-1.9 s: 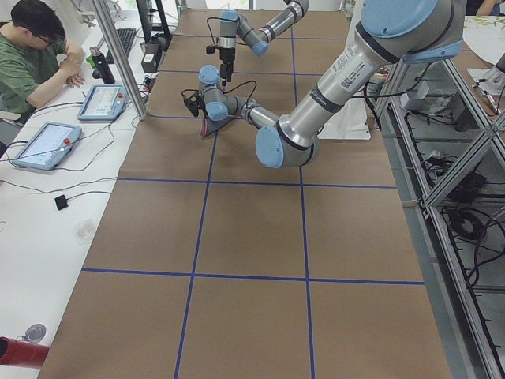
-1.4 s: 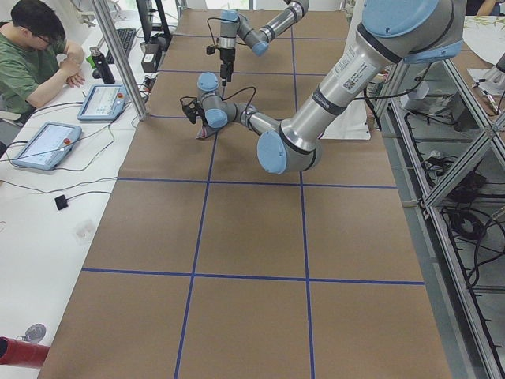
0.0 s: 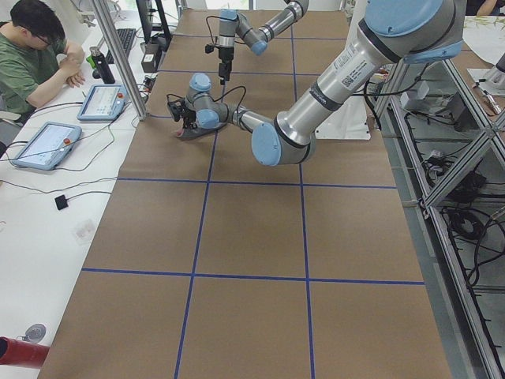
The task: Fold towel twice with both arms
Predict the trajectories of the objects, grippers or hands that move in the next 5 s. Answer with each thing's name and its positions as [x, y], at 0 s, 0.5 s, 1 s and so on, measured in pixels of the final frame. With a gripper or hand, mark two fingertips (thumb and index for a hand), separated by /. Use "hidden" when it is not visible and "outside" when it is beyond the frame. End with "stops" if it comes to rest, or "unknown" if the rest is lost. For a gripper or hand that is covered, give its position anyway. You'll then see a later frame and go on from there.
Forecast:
robot's left gripper: [187, 126]/[187, 126] [180, 130]/[175, 120] [174, 137]/[167, 120] [176, 144]/[168, 127] stops
robot's right gripper: [224, 83]/[229, 80] [223, 83]/[228, 80] [220, 88]/[227, 85] [217, 105]/[228, 101] [215, 113]/[228, 110] [212, 117]/[226, 114] [213, 119]/[227, 116] [215, 121]/[228, 117] [216, 122]/[227, 119] [218, 122]/[226, 120] [220, 121]/[221, 121]

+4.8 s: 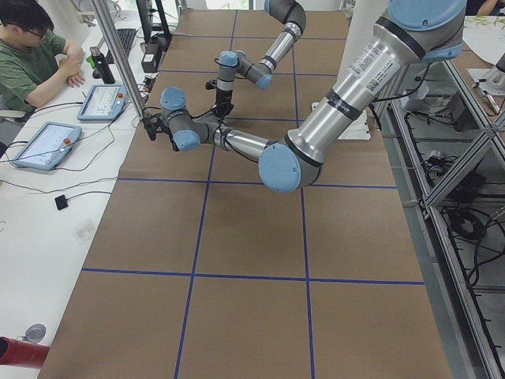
grey and pink towel: [200, 130] [203, 126] [206, 122] [214, 120] [221, 121] [229, 122] [236, 123] [240, 125] [243, 126] [247, 128] [247, 128]
robot's left gripper: [176, 148]/[169, 130] [176, 148]/[169, 130] [176, 148]/[169, 130] [176, 148]/[169, 130] [178, 151]/[170, 133] [178, 151]/[170, 133] [178, 152]/[171, 134] [179, 153]/[171, 135] [179, 152]/[171, 134] [180, 149]/[172, 131] [195, 143]/[188, 125]
robot's right gripper: [220, 122]/[223, 121] [218, 116]/[218, 116] [221, 107]/[221, 107] [231, 103]/[231, 103] [240, 103]/[240, 103] [247, 105]/[247, 105] [254, 110]/[254, 110] [261, 116]/[261, 116] [263, 117]/[263, 117] [258, 115]/[264, 115] [244, 99]/[260, 99]

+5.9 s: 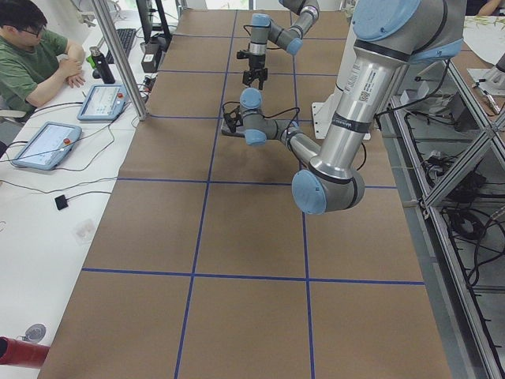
hand on the left: [74, 60]/[80, 63] [70, 60]/[75, 63] [65, 60]/[70, 64] stops
robot's left gripper: [250, 133]/[242, 117] [264, 138]/[256, 122] [269, 138]/[261, 123] [269, 136]/[264, 126] [270, 136]/[265, 127] [269, 134]/[266, 128] stops
robot's right gripper: [249, 92]/[261, 89] [258, 94]/[265, 90] [260, 95]/[265, 90] [261, 95]/[265, 91] [260, 95]/[265, 90] [261, 96]/[266, 91] [263, 97]/[267, 92] [268, 103]/[272, 97] [266, 111]/[272, 108] [264, 114]/[270, 112] [263, 118]/[270, 115]

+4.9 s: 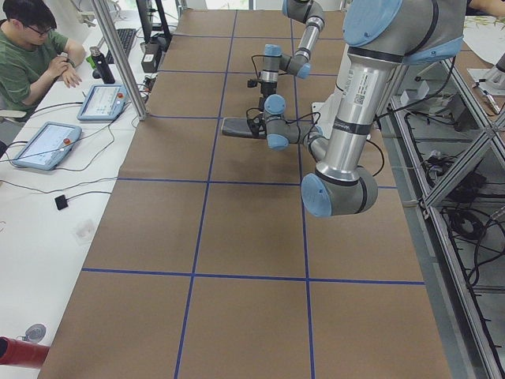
robot's left gripper: [268, 132]/[268, 131] [268, 132]/[268, 132] [268, 132]/[268, 132] [268, 132]/[268, 132] [268, 132]/[268, 132] [268, 133]/[268, 132] [268, 133]/[268, 132] [268, 132]/[268, 132] [268, 131]/[268, 131] [264, 129]/[263, 128] [256, 124]/[256, 124]
robot's right gripper: [263, 118]/[270, 115] [263, 120]/[270, 116] [266, 121]/[272, 118] [267, 122]/[273, 118] [267, 122]/[273, 119] [266, 122]/[273, 119] [268, 123]/[273, 120] [270, 123]/[270, 123] [269, 123]/[269, 123] [262, 119]/[263, 119] [255, 115]/[255, 115]

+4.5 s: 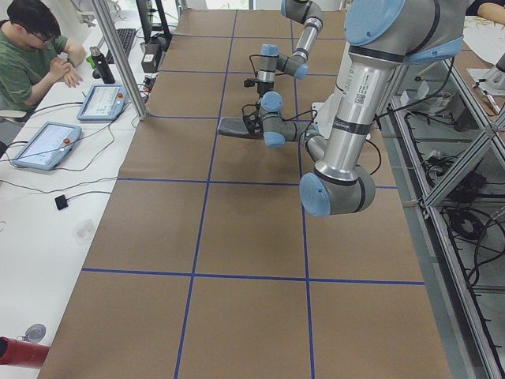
grey and pink towel: [243, 127] [238, 125] [233, 124] [232, 123] [231, 123] [230, 123] [229, 123] [226, 124] [224, 124] stops
robot's left gripper: [263, 129]/[263, 128] [256, 124]/[256, 124] [243, 118]/[243, 118] [238, 120]/[238, 119] [239, 119]/[239, 119] [239, 118]/[239, 118] [233, 116]/[233, 116] [221, 120]/[221, 120] [218, 116]/[218, 116] [215, 115]/[215, 115] [213, 112]/[213, 112]
robot's right gripper: [262, 119]/[262, 119] [255, 115]/[255, 115] [252, 113]/[252, 113] [252, 114]/[252, 114] [250, 114]/[253, 114] [242, 106]/[251, 106] [240, 100]/[248, 100] stops

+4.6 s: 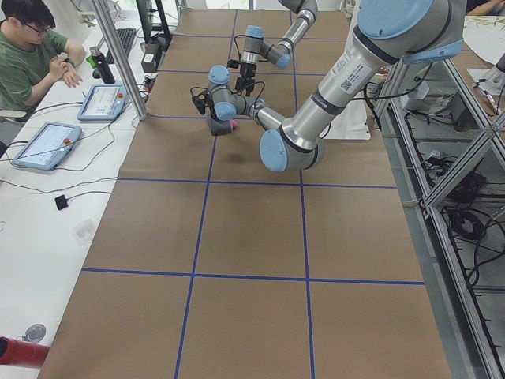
robot's left gripper: [214, 114]/[214, 114] [213, 111]/[213, 111] [212, 108]/[212, 108] [211, 106]/[211, 106] [210, 105]/[210, 105] [210, 104]/[210, 104] [217, 106]/[212, 97] [212, 104]/[203, 90] [200, 115]/[190, 100] [193, 155]/[190, 136] [188, 213]/[192, 191]
robot's right gripper: [240, 99]/[248, 99] [240, 99]/[248, 99] [239, 99]/[247, 98] [239, 98]/[247, 98] [239, 98]/[247, 97] [238, 97]/[246, 96] [236, 94]/[244, 94] [233, 91]/[242, 91] [230, 86]/[238, 86] [216, 62]/[221, 59] [215, 35]/[216, 27]

